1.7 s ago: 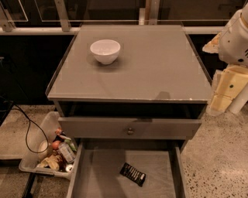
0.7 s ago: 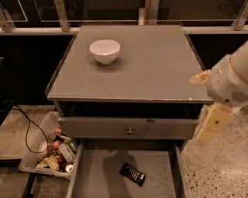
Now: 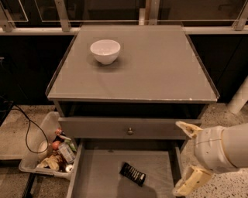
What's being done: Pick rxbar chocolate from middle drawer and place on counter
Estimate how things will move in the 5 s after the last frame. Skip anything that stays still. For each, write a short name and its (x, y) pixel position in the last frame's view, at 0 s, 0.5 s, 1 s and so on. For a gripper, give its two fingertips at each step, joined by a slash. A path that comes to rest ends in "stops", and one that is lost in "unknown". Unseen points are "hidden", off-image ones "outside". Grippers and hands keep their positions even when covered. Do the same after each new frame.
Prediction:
robot gripper with yellow fingers: (176, 123)/(174, 193) (173, 125)/(171, 196) (169, 135)/(166, 196) (167, 146)/(162, 196) (169, 155)/(161, 196) (168, 155)/(159, 196) (164, 153)/(155, 196) (158, 152)/(149, 196) (150, 157)/(145, 196) (146, 157)/(142, 196) (143, 156)/(137, 196)

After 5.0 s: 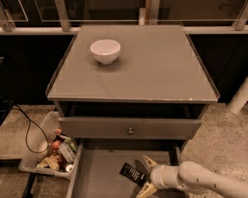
black rxbar chocolate bar: (133, 174) (133, 174) (133, 174) (133, 174) (133, 174) (133, 174) (133, 175) (133, 175) (133, 175) (133, 174) (137, 169)
robot gripper with yellow fingers: (143, 156)/(137, 196) (141, 156)/(133, 196) (141, 157)/(131, 195) (141, 157)/(129, 194) (142, 159)/(129, 195) (137, 163)/(128, 188) (134, 166)/(129, 183) (134, 168)/(129, 180) (134, 168)/(129, 181) (134, 168)/(130, 180) (137, 162)/(134, 176)

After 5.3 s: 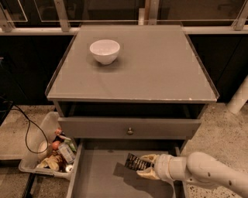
black rxbar chocolate bar: (140, 165) (147, 152) (153, 134) (153, 132) (154, 120) (154, 103) (155, 85) (153, 72) (151, 67) stops
robot gripper with yellow fingers: (140, 158)/(137, 172) (146, 145)/(144, 161) (152, 127)/(150, 143) (153, 125)/(150, 142) (154, 113)/(151, 130) (154, 95)/(151, 114) (154, 77)/(152, 95) (153, 62)/(149, 79) (151, 58)/(147, 72) stops

